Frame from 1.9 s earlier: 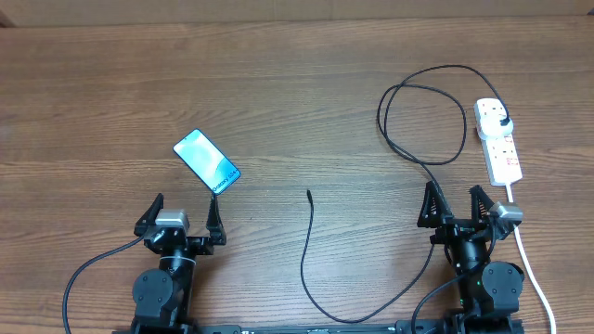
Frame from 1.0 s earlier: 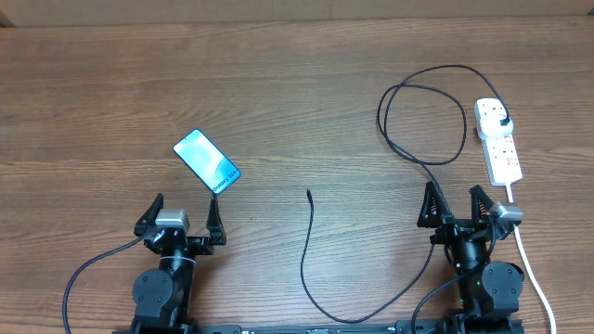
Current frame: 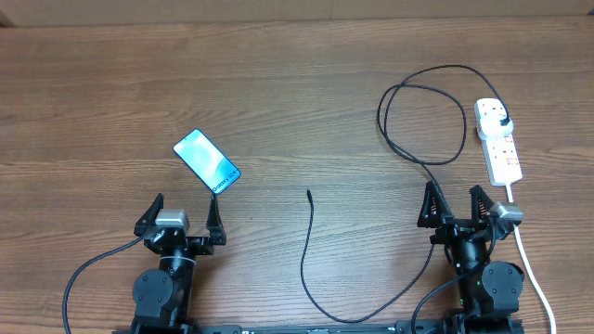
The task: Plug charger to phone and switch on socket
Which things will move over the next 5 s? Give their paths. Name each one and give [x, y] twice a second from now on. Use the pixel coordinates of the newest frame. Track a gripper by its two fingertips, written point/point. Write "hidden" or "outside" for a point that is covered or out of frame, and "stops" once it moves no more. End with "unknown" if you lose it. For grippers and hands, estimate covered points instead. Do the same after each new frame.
robot's left gripper: [164, 196]/[213, 196] [164, 196]/[213, 196] [164, 195]/[214, 196] [150, 198]/[204, 198] [160, 156]/[214, 153] [173, 176]/[213, 148] [184, 179]/[219, 150] [200, 180]/[230, 150] [189, 184]/[217, 152] [190, 174]/[219, 144] [200, 168]/[230, 139]

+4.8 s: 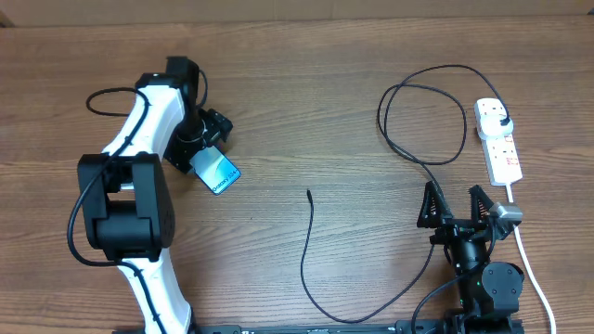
robot's left gripper: [194, 170]/[223, 140] [201, 168]/[230, 140] [197, 171]/[227, 143] [197, 178]/[226, 150] [198, 182]/[226, 153] [198, 182]/[226, 153] [198, 182]/[224, 152] [198, 181]/[223, 153] stops

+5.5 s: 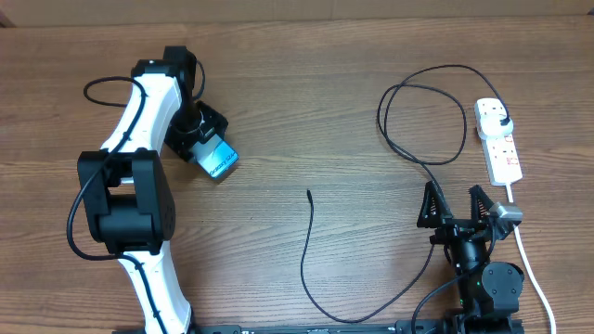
smartphone with blue screen: [205, 147] [238, 135] [271, 124] [278, 121] [278, 121] [275, 124] [273, 128] [259, 137] [244, 145] stops
robot's left gripper: [198, 159]/[220, 138] [257, 150]/[271, 120] [277, 135]/[283, 99] [278, 134]/[283, 98] [278, 134]/[283, 98] [278, 134]/[283, 98] [277, 135]/[283, 99] [259, 153]/[272, 122] [242, 161]/[259, 133] stops
robot's right gripper: [431, 184]/[474, 187] [431, 184]/[474, 187] [431, 184]/[474, 187] [431, 184]/[474, 187] [431, 184]/[474, 187] [431, 184]/[474, 187] [431, 184]/[474, 187] [431, 184]/[474, 187] [431, 184]/[474, 187] [421, 186]/[462, 181] [432, 173]/[475, 175]

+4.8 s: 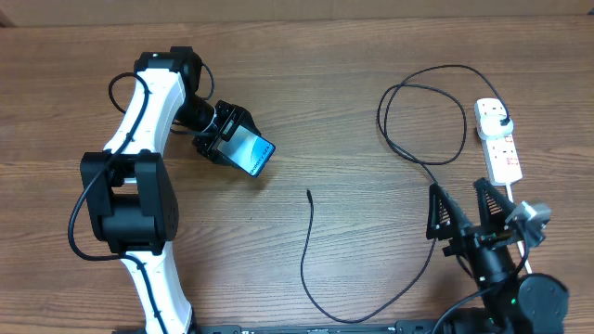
smartphone with blue screen: [240, 147] [240, 147] [251, 147] [287, 151] [316, 156] [328, 161] [330, 161] [331, 161] [333, 161] [338, 161] [357, 125]
robot's left gripper: [241, 163]/[258, 136] [241, 164]/[258, 136] [253, 164]/[269, 136] [292, 165]/[305, 136] [319, 174]/[332, 145] [330, 174]/[343, 145] [334, 177]/[348, 148] [334, 177]/[347, 148] [331, 182]/[349, 146] [291, 154]/[314, 116] [259, 106]/[279, 68]
robot's right gripper: [434, 186]/[477, 180] [407, 149]/[445, 158] [346, 146]/[359, 160] [321, 151]/[344, 172] [325, 153]/[344, 171] [329, 156]/[344, 169] [334, 158]/[343, 166] [338, 160]/[341, 163] [339, 162]/[340, 163] [345, 161]/[345, 161] [373, 122]/[373, 122]

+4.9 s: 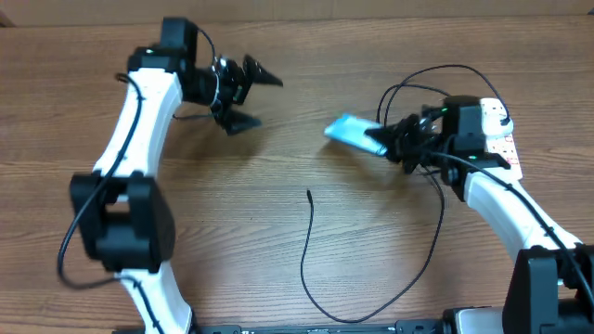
smartphone with blue screen: [358, 135] [354, 82] [342, 78] [325, 93] [320, 96] [317, 96] [314, 96] [313, 96] [313, 96] stops
robot's left gripper: [262, 119]/[281, 80] [272, 87]/[295, 46] [297, 95]/[323, 54] [295, 97]/[317, 50] [297, 107]/[320, 64] [297, 103]/[314, 71] [299, 98]/[310, 77] [301, 95]/[309, 80] [300, 91]/[308, 78] [286, 99]/[307, 63] [286, 93]/[300, 70]
robot's right gripper: [369, 132]/[369, 132] [365, 83]/[365, 83] [351, 82]/[351, 82] [327, 92]/[327, 92] [319, 94]/[319, 94] [316, 94]/[316, 94] [311, 94]/[311, 94] stops

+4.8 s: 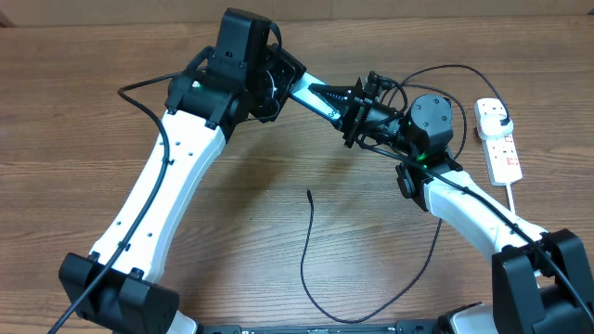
smartphone with blue screen: [311, 93] [312, 91] [313, 91] [312, 98] [311, 106] [291, 107] [263, 107] [246, 102] [226, 96] stops
robot's left gripper: [285, 94]/[301, 68] [291, 87]/[299, 73] [300, 73]/[301, 71] [299, 76]/[300, 74] [301, 90]/[302, 90] [274, 83]/[274, 83] [272, 94]/[272, 93] [247, 81]/[248, 81] [234, 77]/[234, 77] stops
robot's right gripper: [310, 92]/[310, 92] [310, 94]/[310, 94] [313, 88]/[312, 89] [311, 88]/[309, 96] [305, 86]/[297, 126] [324, 96]/[324, 136] [344, 147]/[366, 175] [316, 183]/[352, 194] [314, 196]/[348, 200] [305, 205]/[338, 206] [312, 204]/[318, 204]

